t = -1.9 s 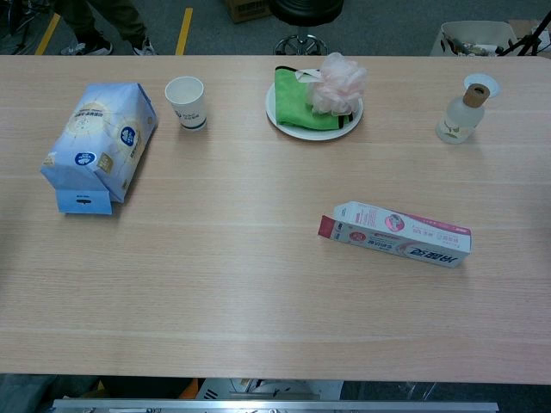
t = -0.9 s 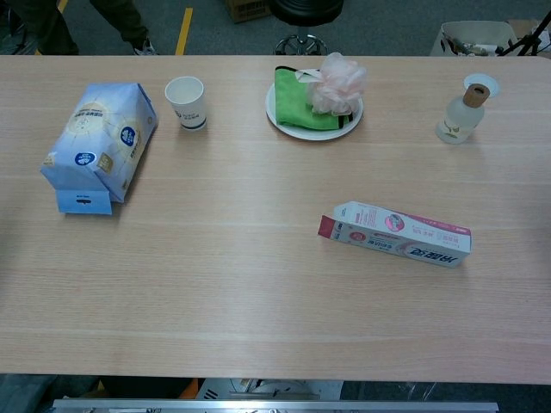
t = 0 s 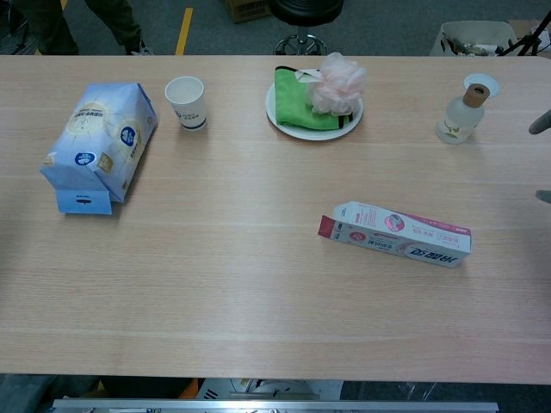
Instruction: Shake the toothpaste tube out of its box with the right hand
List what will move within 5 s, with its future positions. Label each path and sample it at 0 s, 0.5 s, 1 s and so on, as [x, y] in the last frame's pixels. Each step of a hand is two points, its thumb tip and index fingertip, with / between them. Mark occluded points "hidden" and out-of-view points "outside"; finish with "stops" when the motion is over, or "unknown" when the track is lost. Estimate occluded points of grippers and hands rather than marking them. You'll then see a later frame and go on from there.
white and pink toothpaste box: [399, 234] [399, 234] [399, 234] [399, 234] [399, 234] [398, 239] [401, 232] [419, 212] [455, 186] [472, 171] [479, 164]
grey five-fingered robot hand: [537, 194]/[531, 131] [463, 227]/[457, 162] [419, 242]/[409, 180] [406, 248]/[393, 190] [396, 251]/[385, 204] [393, 251]/[389, 214] [396, 241]/[393, 207] [411, 221]/[405, 187] [444, 197]/[430, 165] [459, 183]/[441, 152] [468, 175]/[450, 147]

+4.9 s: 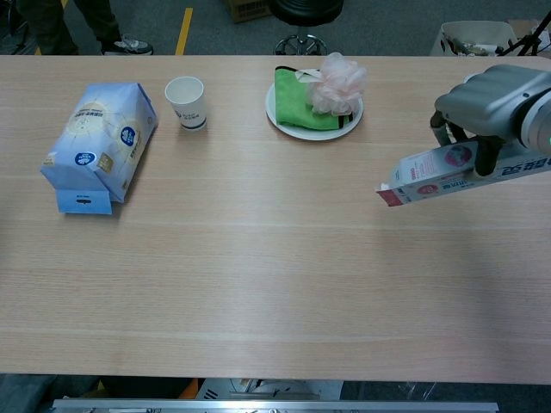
white and pink toothpaste box: [478, 166] [486, 155] [472, 156] [461, 156] [462, 130] [468, 131] [416, 116] [440, 132] [453, 147] [444, 148] [453, 167]
grey five-fingered robot hand: [466, 177]/[448, 149] [479, 168]/[461, 138] [466, 166]/[446, 138] [451, 168]/[434, 138] [448, 144]/[433, 109] [453, 143]/[443, 108] [411, 129]/[391, 91] [429, 143]/[419, 107] [442, 158]/[432, 124] [433, 158]/[424, 123] [440, 176]/[429, 143]

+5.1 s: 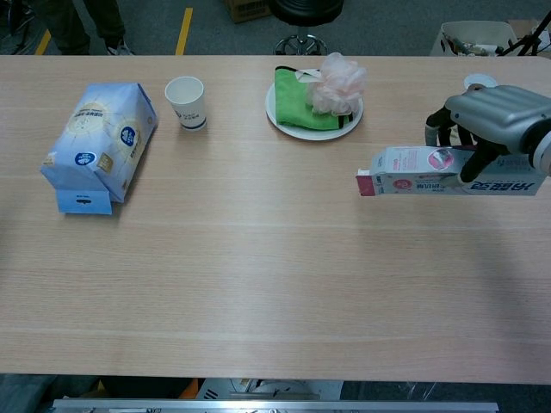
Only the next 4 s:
white and pink toothpaste box: [455, 171] [481, 176] [495, 145] [490, 147] [466, 165] [423, 196] [422, 185] [422, 179] [422, 179]
toothpaste tube with white cap: hidden hidden [394, 171] [357, 168] [357, 159] stops
grey five-fingered robot hand: [443, 181]/[431, 148] [474, 185]/[458, 155] [487, 154]/[470, 121] [477, 157]/[462, 124] [461, 172]/[445, 137] [464, 184]/[445, 139] [500, 174]/[492, 106] [521, 169]/[521, 86] outside

